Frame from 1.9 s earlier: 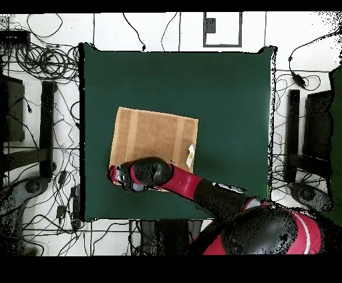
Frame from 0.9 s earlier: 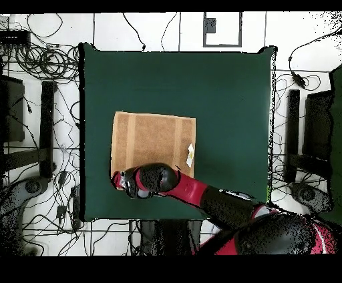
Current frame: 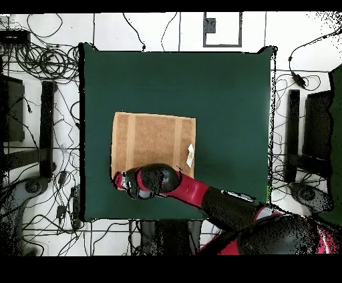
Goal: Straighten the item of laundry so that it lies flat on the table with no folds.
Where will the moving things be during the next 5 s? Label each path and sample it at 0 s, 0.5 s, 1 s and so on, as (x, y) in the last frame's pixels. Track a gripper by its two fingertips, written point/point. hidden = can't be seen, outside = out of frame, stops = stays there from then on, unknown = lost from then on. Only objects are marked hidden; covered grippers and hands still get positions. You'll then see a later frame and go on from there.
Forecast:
gripper: (116, 183)/(116, 183) (112, 182)/(121, 184) (113, 182)/(122, 184) (135, 182)/(144, 181) (154, 169)/(164, 168) (166, 166)/(176, 166) (169, 164)/(179, 164) (170, 163)/(180, 163) (168, 161)/(178, 161) (164, 158)/(174, 159) (163, 157)/(172, 158)

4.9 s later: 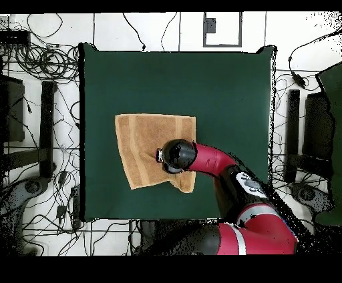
tan towel: (158, 151) (158, 151) (158, 150) (158, 149) (158, 149) (159, 148) (164, 135) (176, 121) (185, 115) stops
gripper: (163, 157)/(172, 157) (162, 157)/(172, 157) (162, 157)/(172, 156) (165, 154)/(174, 151) (165, 153)/(174, 150) (165, 153)/(174, 149) (172, 139)/(179, 134) (188, 116)/(196, 112) (199, 112)/(209, 112) (199, 112)/(209, 112) (195, 119)/(205, 119)

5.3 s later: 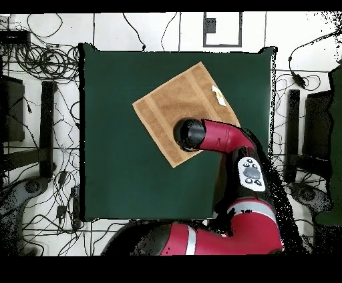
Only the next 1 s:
gripper: (189, 131)/(199, 131) (185, 144)/(195, 144) (183, 147)/(193, 148)

